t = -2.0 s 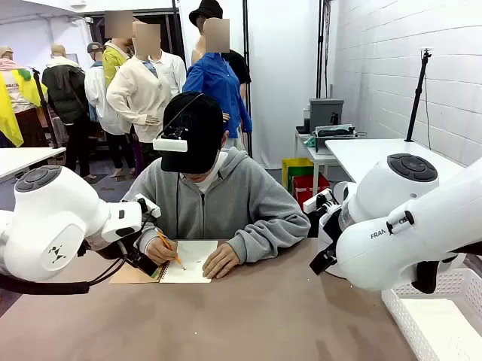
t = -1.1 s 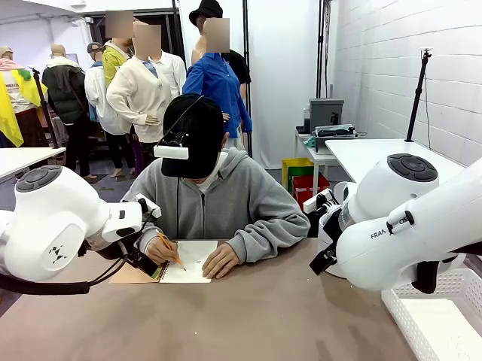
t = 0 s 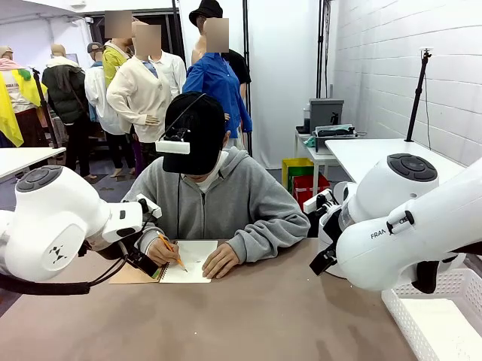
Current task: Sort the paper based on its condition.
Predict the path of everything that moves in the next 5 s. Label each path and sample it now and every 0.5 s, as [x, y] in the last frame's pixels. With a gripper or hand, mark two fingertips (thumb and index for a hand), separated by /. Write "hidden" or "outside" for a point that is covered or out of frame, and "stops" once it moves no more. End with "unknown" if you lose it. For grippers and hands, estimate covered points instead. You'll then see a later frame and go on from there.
orange pencil: [172, 251] [172, 251] [172, 251] [171, 251] [171, 251] [170, 251] [169, 250] [168, 252] [169, 250] [148, 252] [148, 259]
hand on the left: [177, 252]/[178, 259] [177, 252]/[178, 259] [177, 252]/[178, 259] [177, 252]/[178, 259] [177, 252]/[178, 259] [175, 251]/[175, 258] [175, 250]/[175, 257] [174, 252]/[174, 258] [174, 251]/[175, 257] [154, 255]/[150, 268] [157, 263]/[158, 274]
hand on the right: [209, 258]/[203, 269] [209, 258]/[203, 269] [209, 258]/[203, 269] [209, 258]/[203, 269] [209, 258]/[203, 269] [209, 258]/[203, 269] [209, 258]/[203, 269] [209, 258]/[203, 269] [209, 258]/[203, 269] [196, 261]/[193, 277] [176, 263]/[173, 280]
robot's left gripper: [159, 278]/[137, 262] [172, 280]/[153, 265] [142, 245]/[131, 230] [104, 197]/[91, 183] [87, 157]/[72, 143] [87, 154]/[72, 140] [86, 154]/[72, 140] [86, 154]/[72, 140] [88, 156]/[74, 142] stops
robot's right gripper: [341, 256]/[316, 274] [327, 265]/[300, 281] [312, 234]/[288, 251] [316, 180]/[291, 193] [306, 146]/[280, 158] [302, 142]/[275, 155] [303, 142]/[275, 155] [303, 142]/[275, 155] [300, 147]/[271, 160] [298, 149]/[268, 163] [298, 149]/[268, 162]

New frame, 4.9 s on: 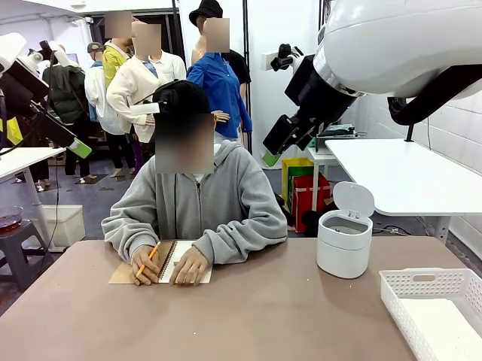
orange pencil: [148, 259] [149, 261] [149, 262] [149, 262] [149, 263] [150, 263] [154, 256] [163, 241] [179, 226] [181, 222] [181, 220]
white notebook sheet: [191, 262] [189, 258] [190, 254] [190, 250] [191, 250] [202, 251] [211, 245] [204, 231] [197, 222] stops
hand on the left: [157, 262]/[158, 274] [157, 264]/[159, 275] [157, 264]/[160, 275] [158, 264]/[159, 275] [158, 264]/[159, 275] [159, 264]/[160, 276] [161, 254]/[165, 268] [168, 229]/[177, 249] [183, 207]/[194, 227] [189, 211]/[199, 220] [188, 208]/[200, 223]
hand on the right: [175, 264]/[171, 282] [183, 261]/[180, 271] [189, 256]/[190, 266] [197, 251]/[202, 259] [202, 247]/[209, 253] [211, 245]/[218, 252] [217, 241]/[224, 248] [210, 229]/[216, 237] [203, 217]/[202, 227] [193, 213]/[182, 223] [193, 206]/[187, 203]

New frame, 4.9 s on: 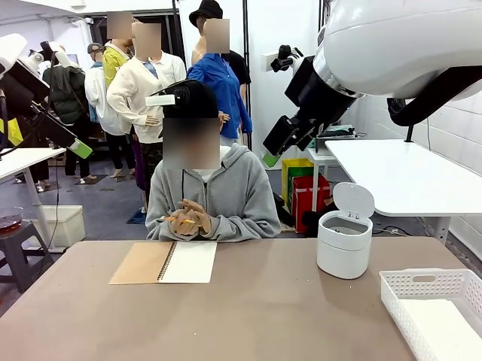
orange pencil: [179, 220] [187, 218] [151, 216] [131, 215] [128, 228] [139, 235] [154, 240] [168, 244] stops
spiral notebook with brown cover: [166, 262] [166, 262] [166, 262] [166, 262] [166, 262] [163, 262] [159, 263] [155, 263] stops
white notebook sheet: [192, 223] [206, 217] [268, 248] [282, 273] [282, 278] stops
white notebook sheet: [191, 262] [191, 262] [191, 262] [191, 262] [191, 262] [187, 262] [183, 262] [179, 262] stops
hand on the left: [185, 208]/[198, 223] [197, 206]/[206, 224] [157, 206]/[153, 217] [135, 206]/[125, 216] [130, 219]/[122, 229] [143, 229]/[137, 238] [158, 238]/[156, 246] [174, 247]/[174, 253] [178, 252]/[179, 259] stops
hand on the right: [191, 207]/[183, 201] [203, 202]/[201, 211] [256, 239]/[261, 251] [255, 228]/[263, 239] [232, 236]/[236, 247] [220, 243]/[221, 256] [210, 248]/[209, 263] [200, 253]/[197, 269] stops
robot's right gripper: [298, 149]/[268, 162] [298, 149]/[268, 162] [298, 149]/[268, 162] [298, 149]/[268, 162] [298, 149]/[268, 162] [300, 178]/[273, 191] [303, 210]/[279, 223] [303, 216]/[281, 228] [303, 231]/[282, 244] [296, 259]/[279, 273] [288, 264]/[273, 280]

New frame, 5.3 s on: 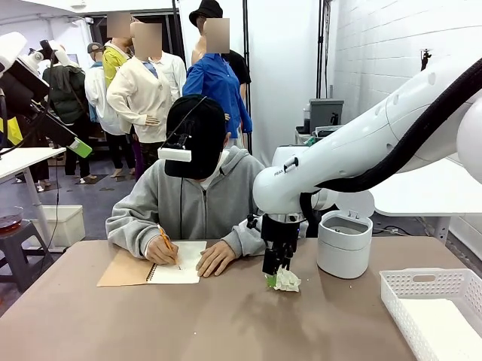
white notebook sheet: [282, 278] [286, 280] [286, 281] [284, 281] [284, 272] [293, 238] [302, 205] [333, 197] [346, 208] [349, 210] [347, 227]
robot's right gripper: [285, 272]/[270, 286] [288, 275]/[275, 291] [291, 273]/[279, 291] [288, 280]/[281, 291] [283, 273]/[276, 282] [278, 226]/[270, 235] [301, 199]/[293, 207] [342, 194]/[334, 204] [350, 205]/[342, 215] [353, 206]/[344, 217] [356, 196]/[341, 216]

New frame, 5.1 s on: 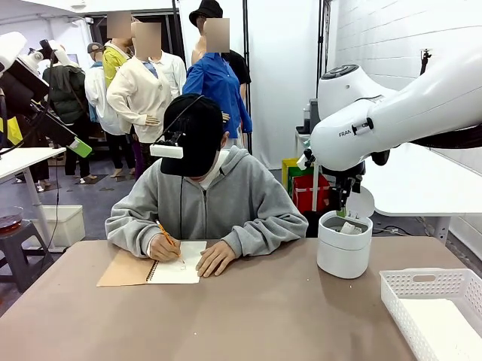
orange pencil: [171, 242] [171, 243] [169, 242] [168, 242] [167, 242] [167, 242] [166, 241] [167, 242] [163, 243] [154, 243] [139, 255]
hand on the left: [178, 246]/[179, 253] [179, 246]/[180, 253] [177, 245]/[177, 252] [176, 245]/[176, 252] [175, 245]/[175, 252] [175, 245]/[175, 252] [175, 245]/[175, 251] [176, 246]/[176, 253] [170, 246]/[171, 253] [160, 243]/[161, 250] [144, 261]/[143, 272]
hand on the right: [200, 253]/[197, 269] [200, 253]/[197, 269] [200, 253]/[196, 269] [200, 253]/[196, 269] [200, 253]/[196, 269] [200, 253]/[196, 269] [200, 253]/[196, 269] [200, 253]/[196, 269] [200, 252]/[196, 269] [199, 251]/[196, 269] [169, 260]/[165, 281]
robot's right gripper: [356, 194]/[341, 216] [347, 192]/[330, 213] [350, 194]/[335, 215] [312, 190]/[296, 212] [280, 153]/[256, 173] [275, 135]/[248, 149] [277, 133]/[252, 145] stops

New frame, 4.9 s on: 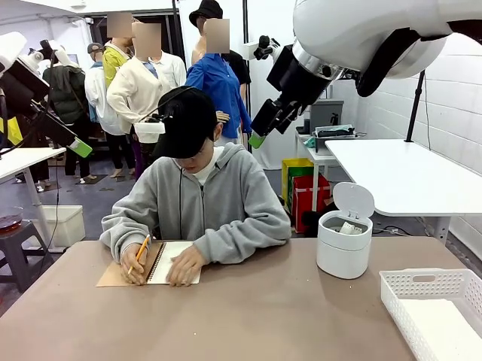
orange pencil: [139, 255] [139, 256] [142, 257] [142, 258] [142, 258] [142, 258] [142, 258] [148, 246] [142, 235] [135, 234] [134, 234]
white notebook sheet: [179, 262] [179, 262] [178, 261] [178, 255] [177, 248] [180, 246] [186, 240] [188, 238] [173, 233] [184, 227] [218, 222]
hand on the left: [144, 261]/[143, 272] [144, 261]/[144, 272] [145, 262]/[145, 274] [146, 262]/[146, 274] [146, 262]/[146, 275] [147, 262]/[147, 275] [147, 263]/[146, 275] [158, 241]/[159, 258] [154, 228]/[156, 243] [145, 231]/[146, 240] [145, 232]/[142, 239]
hand on the right: [171, 259]/[166, 281] [162, 263]/[160, 281] [170, 265]/[167, 272] [180, 256]/[177, 262] [189, 247]/[188, 252] [195, 243]/[196, 252] [204, 239]/[199, 247] [206, 239]/[197, 245] [198, 229]/[187, 243] [206, 222]/[194, 238] [228, 222]/[219, 233]

